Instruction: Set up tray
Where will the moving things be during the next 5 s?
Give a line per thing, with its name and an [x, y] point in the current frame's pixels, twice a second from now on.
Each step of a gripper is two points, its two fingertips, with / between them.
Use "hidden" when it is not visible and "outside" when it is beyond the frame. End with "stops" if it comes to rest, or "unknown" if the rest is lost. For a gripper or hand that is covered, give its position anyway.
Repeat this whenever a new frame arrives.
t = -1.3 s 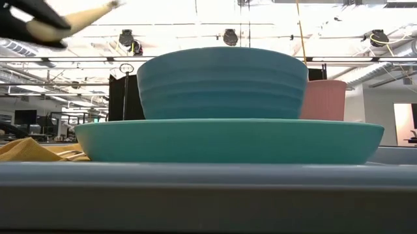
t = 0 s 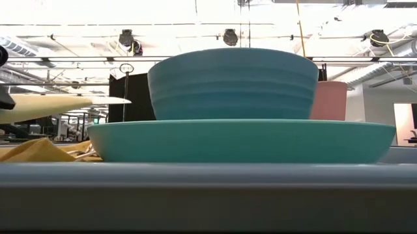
cream-handled knife: [55, 107] [61, 101] [67, 96] [73, 90] [79, 93] [86, 96] [88, 110] [78, 157] [82, 157] stops
blue ribbed bowl: [233, 93] [246, 94] [259, 96] [272, 97] [275, 97] [277, 97] [280, 98] stops
teal plate: [241, 141] [256, 141] [271, 142] [287, 142] [289, 142] [292, 142] [295, 142] [299, 143] stops
yellow cloth napkin: [42, 153] [53, 154] [63, 154] [73, 155] [74, 155] [76, 155] stops
robot's left gripper: outside/[0, 107] outside outside/[4, 101] [48, 93]/[66, 75] [81, 98]/[96, 81] [73, 99]/[89, 80] [63, 107]/[93, 73] [56, 62]/[97, 6] outside outside outside

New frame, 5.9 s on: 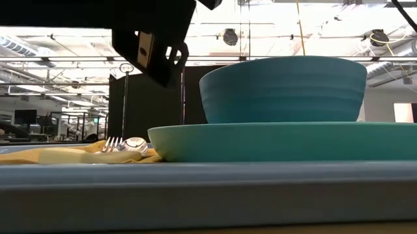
cream-handled knife: [83, 157] [83, 159] [85, 158] [90, 158] [93, 158] [96, 158] [100, 158] [105, 157] [108, 157] [113, 157] [116, 157]
blue ribbed bowl: [283, 98] [283, 98] [283, 98] [283, 98] [283, 98] [283, 98] [284, 98] [287, 99] [289, 99] [293, 100] [299, 101]
teal plate: [300, 143] [300, 143] [300, 143] [300, 143] [300, 143] [300, 143] [300, 143] [300, 143] [300, 143] [303, 143] [310, 143]
robot's right gripper: outside outside outside [17, 194]/[17, 194] [30, 196]/[30, 196] [43, 192]/[43, 192] [72, 179]/[72, 179] [79, 153]/[79, 153] [75, 155]/[75, 155] [94, 179]/[94, 179] [94, 177]/[94, 177]

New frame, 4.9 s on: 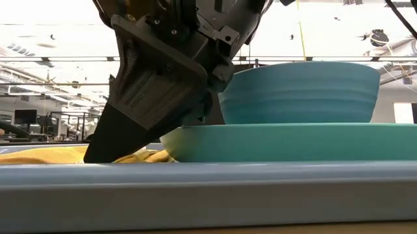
robot's left gripper: outside outside outside outside outside outside outside outside [60, 6]/[59, 5] [68, 25]/[67, 24] [67, 52]/[63, 51]
robot's right gripper: [93, 176]/[93, 176] [101, 177]/[101, 177] [8, 117]/[8, 117] outside outside outside outside outside [372, 16]/[372, 16] [355, 50]/[355, 50] [354, 56]/[354, 56]

